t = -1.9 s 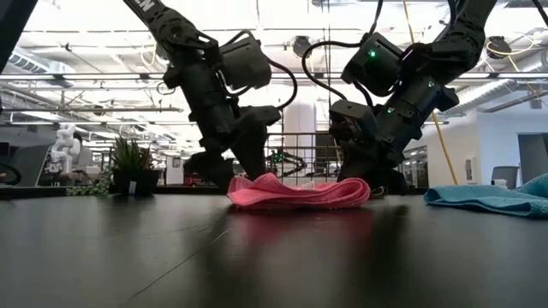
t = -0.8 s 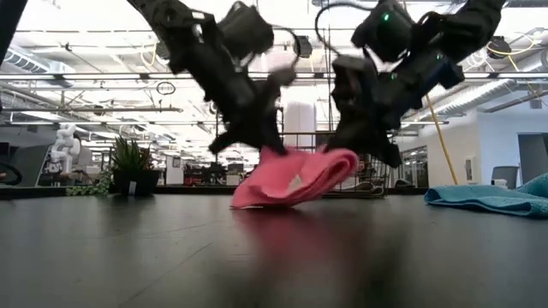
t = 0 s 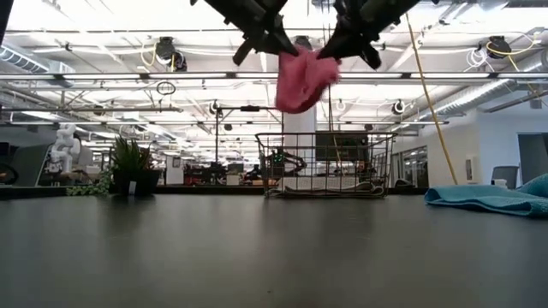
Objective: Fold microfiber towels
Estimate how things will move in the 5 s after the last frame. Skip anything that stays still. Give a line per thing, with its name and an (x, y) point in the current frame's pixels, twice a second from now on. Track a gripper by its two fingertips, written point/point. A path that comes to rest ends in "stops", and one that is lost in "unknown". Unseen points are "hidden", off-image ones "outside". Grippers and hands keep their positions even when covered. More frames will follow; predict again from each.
pink microfiber towel: (303, 79) (320, 112) (325, 139) (329, 165) (327, 165) (323, 167) (316, 172) (312, 174) stops
left gripper: (295, 56)/(299, 54) (301, 92)/(304, 90) (301, 120)/(304, 118) (300, 146)/(302, 145) (306, 142)/(308, 140) (304, 144)/(306, 142) (297, 150)/(300, 148) (296, 152)/(299, 151) (288, 136)/(301, 131) (244, 111)/(258, 110) (205, 95)/(219, 96)
right gripper: (318, 60)/(316, 57) (337, 100)/(335, 98) (347, 132)/(344, 130) (355, 163)/(352, 161) (352, 162)/(348, 159) (347, 161)/(337, 154) (330, 160)/(320, 153) (320, 159)/(310, 152) (323, 143)/(314, 135) (335, 145)/(326, 140) (334, 152)/(327, 148)

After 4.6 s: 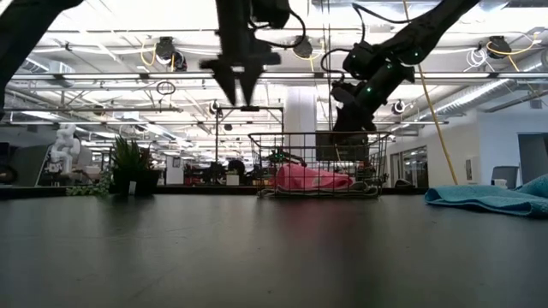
pink microfiber towel: (311, 178) (311, 178) (311, 178) (311, 178) (311, 177) (317, 177) (323, 178) stops
left gripper: (234, 106)/(247, 106) (198, 92)/(212, 93) (161, 79)/(176, 80) (149, 75)/(163, 76) (148, 75)/(162, 77) (149, 75)/(163, 77) (149, 75)/(163, 77) (149, 75)/(163, 77) (151, 75)/(165, 76) (197, 75)/(209, 74) (262, 106)/(271, 102)
right gripper: (337, 147)/(329, 142) (333, 154)/(326, 150) (330, 160)/(324, 158) (329, 174)/(322, 171) (327, 175)/(320, 172) (332, 168)/(328, 167) (345, 169)/(341, 168) (339, 160)/(334, 157) (323, 148)/(318, 145) (328, 129)/(324, 126) (359, 76)/(355, 73)

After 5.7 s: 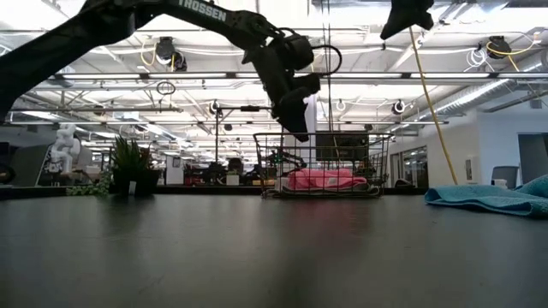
pink microfiber towel: (325, 180) (325, 180) (325, 180) (310, 180) (305, 180) stops
wire basket: (322, 165) (322, 165) (322, 165) (308, 163) (303, 163) stops
beige folded towel: (325, 187) (325, 187) (325, 187) (310, 188) (305, 188) stops
left gripper: (302, 142)/(309, 139) (291, 150)/(296, 148) (274, 157)/(278, 156) (253, 154)/(257, 153) (269, 143)/(274, 142) (283, 151)/(289, 150) (281, 166)/(286, 165) (282, 169)/(287, 167) (283, 169)/(288, 167) (289, 166)/(294, 164) (280, 175)/(285, 174)

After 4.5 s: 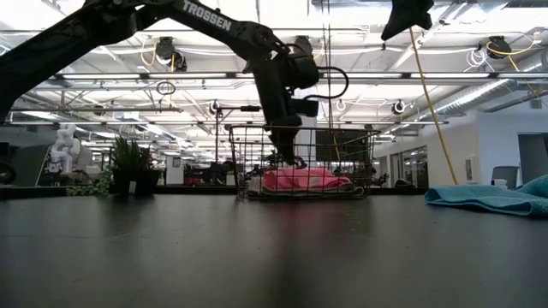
left gripper: (289, 166)/(294, 164) (280, 175)/(285, 174) (275, 177)/(279, 176) (274, 176)/(278, 175) (277, 170)/(281, 169) (267, 148)/(272, 147) (237, 106)/(241, 105) (206, 65)/(211, 64) (176, 49)/(180, 48) (165, 50)/(169, 49) (166, 50)/(171, 49)
right gripper: (384, 41)/(380, 38) (382, 40)/(379, 37) (382, 39)/(378, 37) (382, 39)/(378, 37) (382, 39)/(378, 37) (371, 57)/(367, 55) (342, 103)/(339, 100) (314, 148)/(310, 145) (309, 173)/(306, 170) (303, 150)/(300, 148) (297, 140)/(292, 138)

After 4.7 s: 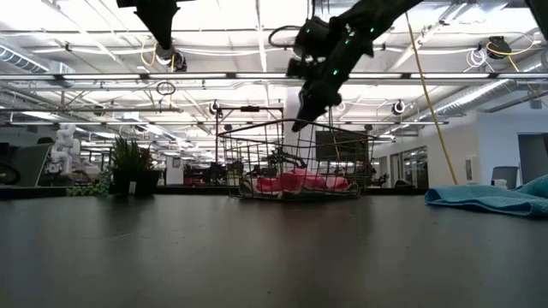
pink microfiber towel: (301, 181) (301, 181) (301, 181) (301, 181) (301, 181) (301, 179) (315, 178) (321, 178) stops
wire basket: (295, 161) (295, 161) (295, 161) (295, 161) (295, 161) (296, 161) (313, 161) (319, 161) stops
beige folded towel: (299, 189) (299, 189) (299, 189) (299, 189) (299, 189) (300, 189) (316, 189) (323, 189) stops
right gripper: (295, 133)/(292, 130) (297, 146)/(292, 143) (299, 159)/(293, 156) (301, 172)/(293, 169) (309, 174)/(301, 169) (301, 172)/(297, 169) (311, 170)/(307, 168) (304, 168)/(301, 166) (294, 171)/(289, 168) (291, 173)/(284, 170) (296, 163)/(291, 161)

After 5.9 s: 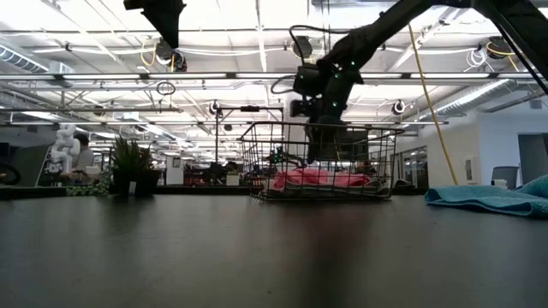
blue microfiber towel: (501, 198) (501, 198) (501, 198) (501, 198) (501, 198) (501, 198) (501, 198) (501, 198) (493, 196) (484, 194) (479, 193)
left gripper: (174, 50)/(178, 49) (176, 48)/(181, 48) (178, 48)/(182, 47) (184, 55)/(188, 54) (193, 66)/(198, 64) (207, 74)/(212, 72) (260, 62)/(266, 58) (307, 104)/(314, 98) (290, 90)/(296, 85) (272, 76)/(278, 71) (261, 68)/(267, 62)
right gripper: (311, 165)/(307, 163) (330, 173)/(325, 170) (332, 172)/(327, 169) (357, 148)/(352, 146) (405, 113)/(400, 111) (452, 86)/(448, 85) (510, 149)/(504, 148) (455, 145)/(450, 144) (439, 162)/(433, 159) (424, 178)/(417, 173) (414, 188)/(407, 182)

